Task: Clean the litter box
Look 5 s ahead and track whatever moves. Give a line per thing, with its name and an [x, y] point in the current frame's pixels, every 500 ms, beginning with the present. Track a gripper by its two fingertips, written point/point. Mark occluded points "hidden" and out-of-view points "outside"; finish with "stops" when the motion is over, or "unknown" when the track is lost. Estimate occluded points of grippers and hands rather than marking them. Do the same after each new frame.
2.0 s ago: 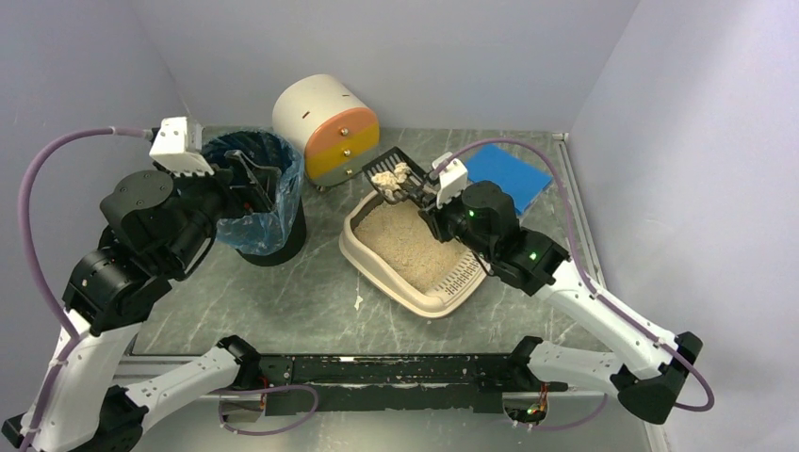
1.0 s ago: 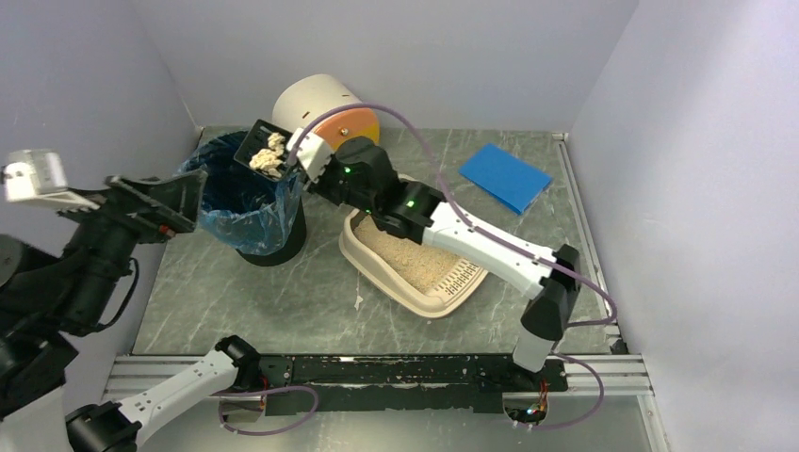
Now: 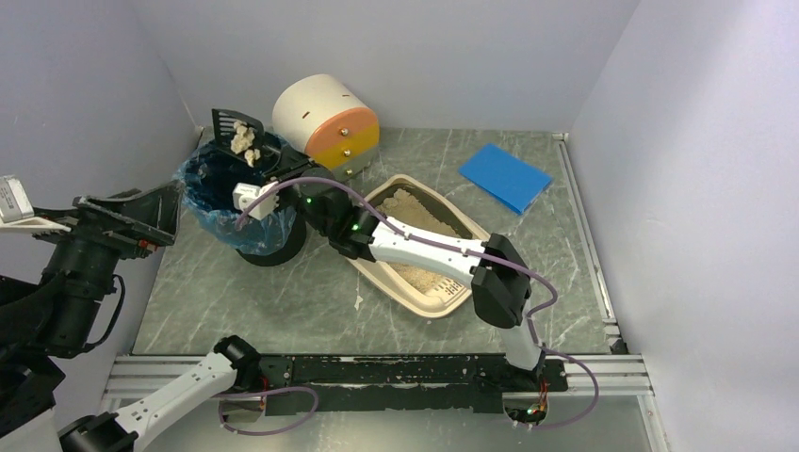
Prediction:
black slotted litter scoop: [248, 141] [237, 150] [236, 149] [231, 156] [234, 169] [239, 174] [240, 159] [250, 144] [282, 140] [351, 155] [410, 196]
cluster of beige litter clumps: [245, 142] [240, 175] hidden hidden hidden hidden hidden hidden hidden hidden hidden
robot's left gripper: [142, 186]/[181, 178] [145, 186]/[185, 178] [148, 185]/[187, 176] [147, 185]/[187, 176] [132, 184]/[171, 176] [142, 184]/[182, 176] [143, 185]/[183, 177] [147, 185]/[189, 177] [159, 178]/[199, 171] [220, 179]/[262, 176] [305, 180]/[335, 185]
robot's right gripper: [281, 155]/[281, 149] [275, 162]/[273, 158] [276, 161]/[273, 158] [267, 168]/[265, 167] [276, 177]/[273, 176] [280, 178]/[277, 176] [280, 166]/[277, 164] [286, 157]/[283, 153] [319, 153]/[321, 147] [385, 187]/[391, 182] [431, 219]/[438, 216]

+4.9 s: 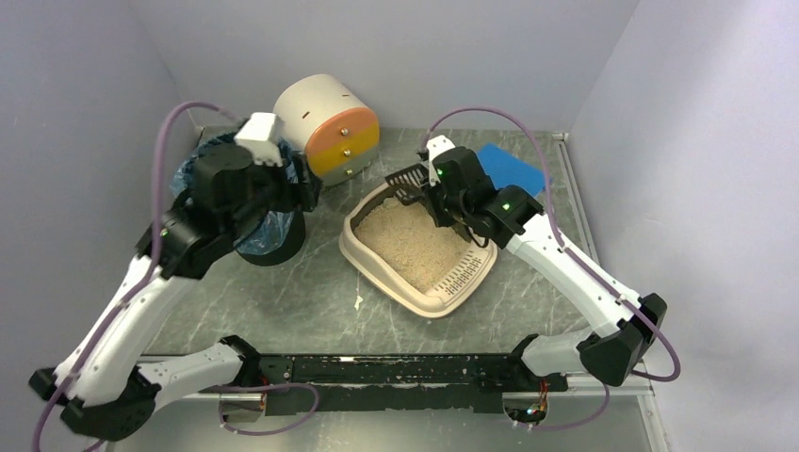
black slotted litter scoop: [411, 186] [407, 226] [396, 225] [397, 221] [399, 218] [401, 217] [402, 224] [394, 221] [398, 215] stops
robot's left gripper: [289, 177]/[323, 181] [343, 182]/[363, 185] [361, 188]/[381, 191] [354, 193]/[374, 195] [350, 202]/[371, 205] [356, 204]/[367, 206] [363, 216]/[371, 217] [364, 221]/[371, 223] [361, 218]/[372, 220] [354, 182]/[374, 183] [356, 195]/[373, 199]
robot's right gripper: [432, 210]/[438, 207] [425, 242]/[431, 239] [408, 242]/[413, 240] [414, 235]/[419, 234] [415, 235]/[421, 233] [417, 228]/[423, 227] [419, 243]/[425, 241] [408, 238]/[414, 237] stops

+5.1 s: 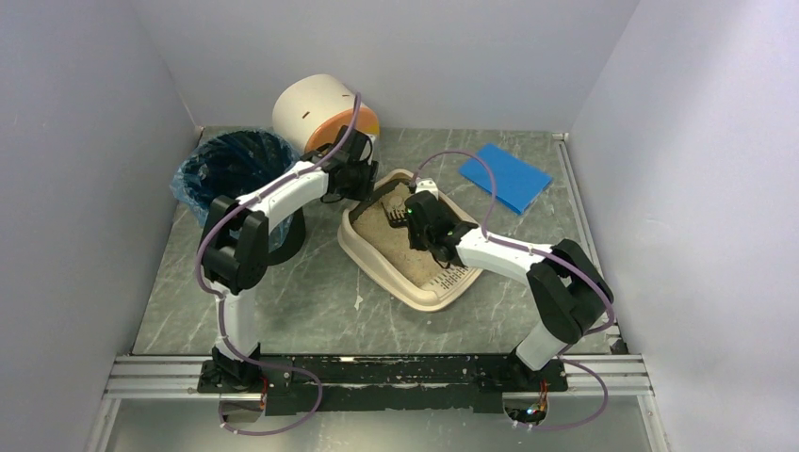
black slotted litter scoop: [399, 216] [403, 217] [404, 221] [417, 209] [416, 206] [410, 207] [401, 213] [409, 209] [412, 206] [406, 199] [395, 182]
small beige litter clump: [393, 196] [396, 207] [399, 212] [412, 200] [412, 199] [405, 202] [397, 209] [404, 206] [406, 204] [399, 197] [386, 181]
robot's left gripper: [359, 198]/[373, 201] [362, 200]/[372, 203] [362, 201]/[374, 203] [370, 184]/[389, 184] [353, 160]/[377, 159] [306, 159]/[342, 161] [268, 161]/[309, 160] [251, 158]/[293, 157] [227, 157]/[271, 154] [221, 157]/[265, 154] [211, 156]/[256, 152]
robot's right gripper: [412, 235]/[418, 234] [417, 241]/[423, 239] [420, 246]/[425, 244] [431, 241]/[437, 238] [438, 235]/[443, 232] [430, 234]/[435, 230] [427, 238]/[432, 234] [432, 235]/[438, 231] [434, 233]/[440, 229] [430, 229]/[436, 225] [419, 206]/[424, 201]

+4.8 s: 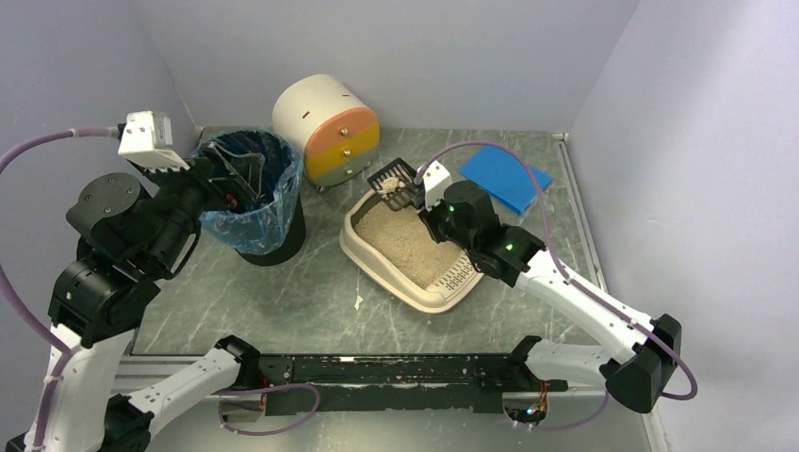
black slotted litter scoop: [398, 186] [387, 174] [341, 159] [294, 145] [256, 141] [237, 145] [228, 140] [223, 152] [226, 154] [250, 135] [311, 159]
small beige litter clump: [391, 185] [377, 172] [331, 160] [284, 147] [248, 144] [228, 150] [212, 142] hidden hidden hidden hidden
robot's left gripper: [217, 157]/[262, 154] [201, 155]/[247, 151] [188, 158]/[234, 153] [172, 161]/[218, 155] [138, 165]/[184, 157] [101, 167]/[144, 159] [105, 168]/[148, 159] [105, 168]/[147, 159] [105, 169]/[148, 161] [125, 167]/[169, 159] [191, 160]/[237, 156]
robot's right gripper: [423, 214]/[429, 210] [412, 201]/[418, 196] [401, 183]/[407, 178] [346, 162]/[351, 157] [281, 169]/[285, 162] [277, 152]/[277, 146] [267, 154]/[264, 151] [265, 162]/[261, 160] [265, 167]/[262, 166] [288, 148]/[287, 143] [356, 165]/[361, 158]

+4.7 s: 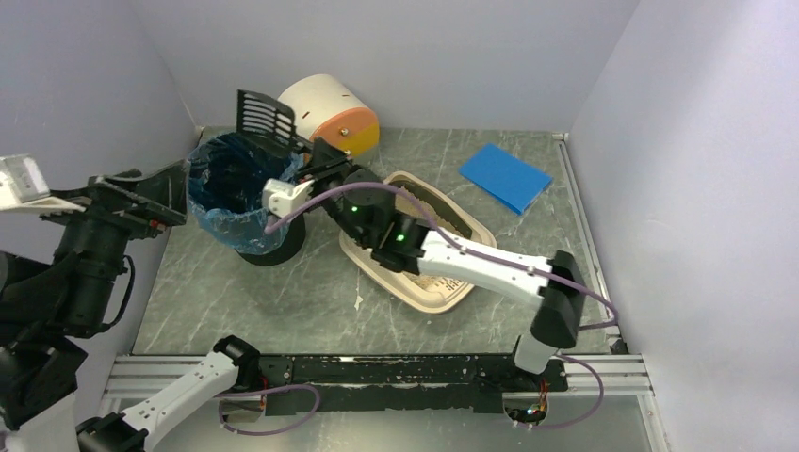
black slotted litter scoop: [271, 127] [339, 181] [372, 207] [380, 210] [389, 211] [398, 214] [405, 213] [405, 212] stops
robot's left gripper: [142, 166]/[187, 158] [225, 156]/[268, 156] [311, 157]/[337, 160] [353, 186]/[374, 190] [362, 198]/[383, 202] [355, 166]/[386, 168] [357, 179]/[378, 178] [360, 196]/[379, 196] [365, 199]/[379, 199] [368, 203]/[380, 203] [370, 204]/[381, 205]
robot's right gripper: [311, 147]/[313, 141] [380, 202]/[385, 196] [408, 230]/[413, 225] [408, 235]/[414, 230] [414, 236]/[420, 231] [426, 238]/[432, 234] [421, 232]/[427, 230] [419, 230]/[425, 228] [419, 231]/[424, 229] [422, 225]/[427, 223] [425, 229]/[431, 227]

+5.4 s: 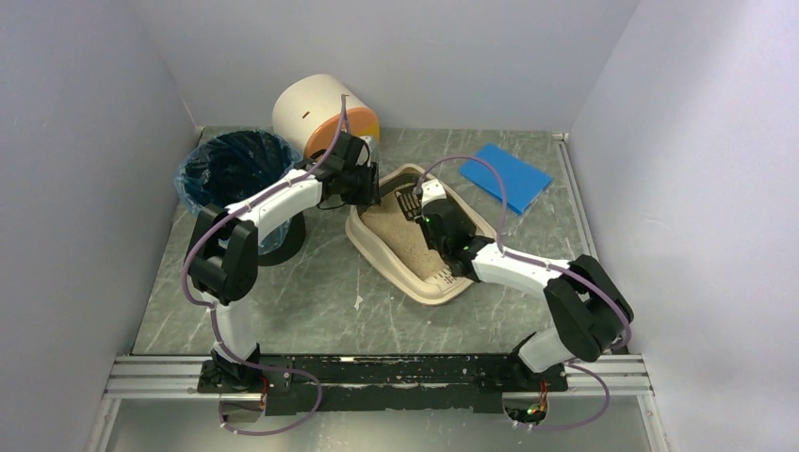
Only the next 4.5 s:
black slotted litter scoop: [411, 204] [415, 210] [419, 217] [420, 225] [416, 236] [395, 226] [405, 218] [415, 207] [423, 199] [420, 193]
robot's left gripper: [369, 204]/[381, 205] [364, 183]/[383, 183] [356, 169]/[377, 169] [350, 189]/[370, 190] [350, 201]/[368, 202] [350, 210]/[366, 210] [352, 204]/[369, 205] [360, 184]/[380, 183] [343, 159]/[367, 159] [310, 163]/[341, 164]
robot's right gripper: [429, 227]/[434, 225] [436, 226]/[442, 223] [441, 239]/[446, 234] [452, 237]/[456, 232] [443, 245]/[446, 240] [417, 237]/[421, 232] [428, 237]/[433, 233] [438, 234]/[443, 231] [440, 230]/[446, 227] [437, 225]/[443, 223]

